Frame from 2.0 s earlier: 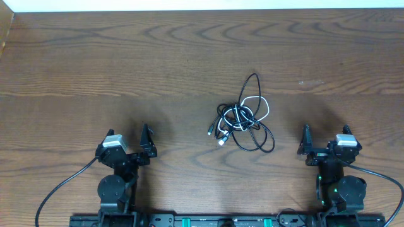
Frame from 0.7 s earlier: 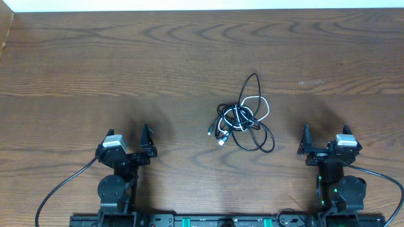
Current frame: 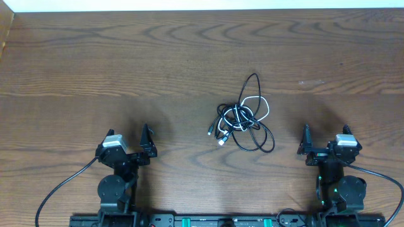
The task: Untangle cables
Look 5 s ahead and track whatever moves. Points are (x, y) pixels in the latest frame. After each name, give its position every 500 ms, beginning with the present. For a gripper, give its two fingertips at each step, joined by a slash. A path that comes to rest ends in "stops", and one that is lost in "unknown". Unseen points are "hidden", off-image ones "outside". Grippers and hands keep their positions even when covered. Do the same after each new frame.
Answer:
robot's left gripper: (113, 130)/(145, 126) (115, 130)/(147, 127) (115, 130)/(147, 126) (114, 127)/(147, 123) (112, 126)/(146, 121) (117, 124)/(150, 119) (120, 121)/(152, 117) (120, 122)/(152, 117) (120, 121)/(152, 117) (121, 122)/(153, 118) (125, 121)/(156, 117)

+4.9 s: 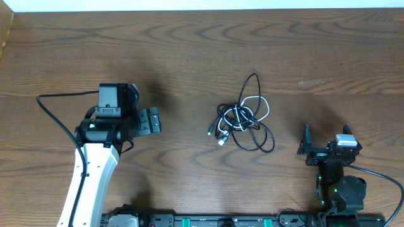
robot's left gripper: (125, 122)/(156, 118) (125, 121)/(156, 117) (125, 119)/(156, 115) (126, 120)/(156, 116) (132, 126)/(162, 125) (156, 116)/(185, 125) (184, 116)/(209, 134) (192, 110)/(217, 126) (206, 114)/(229, 132) (219, 109)/(242, 125) (218, 110)/(241, 124)
robot's right gripper: (306, 126)/(342, 127) (306, 126)/(342, 127) (306, 126)/(342, 127) (306, 126)/(342, 127) (306, 126)/(342, 127) (306, 126)/(342, 127) (306, 125)/(342, 127) (308, 123)/(346, 122) (293, 114)/(326, 111) (279, 115)/(308, 113) (278, 115)/(306, 114)

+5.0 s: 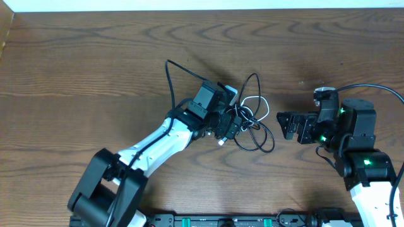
black cable: (244, 119) (246, 118) (248, 118) (248, 118) (230, 106) (221, 106) (216, 106) (215, 106) (217, 106) (217, 110) (218, 97)
white cable: (243, 117) (246, 117) (249, 116) (249, 115) (235, 100) (225, 100) (220, 100) (220, 100) (221, 101) (222, 110) (229, 91)
robot's left gripper: (218, 110)/(241, 124) (225, 113)/(234, 118) (221, 116)/(235, 124) (229, 116)/(230, 117) (229, 88)/(230, 89) (212, 87)/(222, 92) (191, 88)/(218, 98) (185, 89)/(212, 98) (189, 100)/(214, 109) (203, 104)/(204, 104) (210, 85)/(211, 85)
robot's right gripper: (278, 115)/(306, 114) (278, 115)/(306, 114) (278, 115)/(306, 114) (278, 115)/(306, 114) (278, 115)/(305, 114) (274, 114)/(300, 112) (274, 114)/(300, 113) (274, 115)/(300, 113) (274, 115)/(300, 113) (274, 115)/(300, 113) (272, 114)/(296, 111)

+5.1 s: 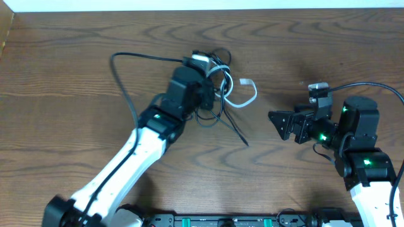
black cable: (218, 94) (222, 93) (238, 109) (245, 112) (248, 111) (240, 105) (224, 94) (230, 102) (240, 111) (238, 110) (232, 106)
white cable: (230, 85) (229, 81) (243, 90) (248, 93) (252, 93) (245, 88) (230, 79) (238, 87) (248, 98) (245, 99) (238, 95)
robot's left gripper: (207, 78)/(208, 79) (214, 79)/(215, 79) (236, 93)/(237, 93) (237, 94)/(238, 94) (244, 95)/(245, 96) (232, 87)/(234, 88) (196, 72)/(198, 72) (221, 83)/(222, 84) (236, 94)/(237, 94) (232, 91)/(233, 91) (208, 77)/(209, 77)
robot's right gripper: (269, 113)/(292, 107) (253, 118)/(266, 100) (248, 107)/(265, 90) (252, 94)/(266, 83) (258, 88)/(263, 85) (259, 94)/(259, 94) (269, 101)/(269, 101) (256, 105)/(281, 91) (253, 98)/(271, 87) (256, 97)/(256, 97) (259, 106)/(259, 106)

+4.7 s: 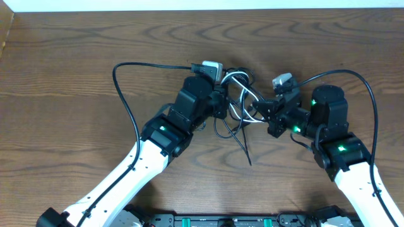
black cable: (235, 108) (230, 105) (224, 101) (234, 108) (241, 113) (234, 107) (222, 99) (227, 104) (242, 116) (242, 119) (241, 115)
white cable: (242, 98) (236, 93) (229, 88) (239, 97) (246, 104) (238, 96) (225, 85) (231, 90) (249, 103) (250, 107) (248, 104)
robot's left gripper: (224, 85)/(225, 86) (204, 76)/(205, 76) (210, 80)/(211, 80) (230, 91)/(231, 91) (233, 91)/(234, 92) (219, 82)/(220, 82) (202, 77)/(203, 78) (206, 79)/(208, 80) (234, 94)/(235, 94) (242, 98)/(243, 99) (234, 92)/(235, 92)
robot's right gripper: (255, 103)/(255, 103) (265, 107)/(265, 107) (260, 105)/(289, 89) (251, 106)/(277, 89) (256, 99)/(256, 99) (250, 105)/(250, 105) (258, 108)/(258, 108) (266, 106)/(273, 100) (257, 104)/(271, 93) (265, 98)/(266, 97) (265, 96)/(265, 96)

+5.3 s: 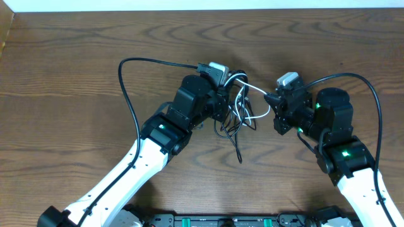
black cable: (235, 110) (230, 106) (247, 114) (249, 115) (252, 116) (254, 117) (256, 120) (248, 117) (234, 108) (235, 109) (249, 118)
white cable: (244, 99) (235, 92) (252, 101) (255, 102) (257, 103) (259, 103) (264, 105) (256, 103) (250, 91) (236, 104) (247, 112)
robot's left gripper: (227, 87)/(228, 88) (223, 85)/(224, 85) (240, 91)/(241, 92) (249, 94)/(250, 95) (251, 97)/(252, 97) (250, 96)/(251, 97) (257, 100)/(258, 100) (245, 95)/(246, 95) (215, 86)/(216, 86) (216, 87)/(217, 87) (249, 96)/(250, 96)
robot's right gripper: (266, 96)/(266, 96) (267, 106)/(271, 103) (260, 105)/(274, 96) (266, 98)/(280, 90) (272, 94)/(272, 94) (267, 96)/(283, 89) (275, 90)/(275, 90) (277, 93)/(277, 93) (296, 94)/(296, 94) (288, 102)/(316, 97) (274, 107)/(299, 96)

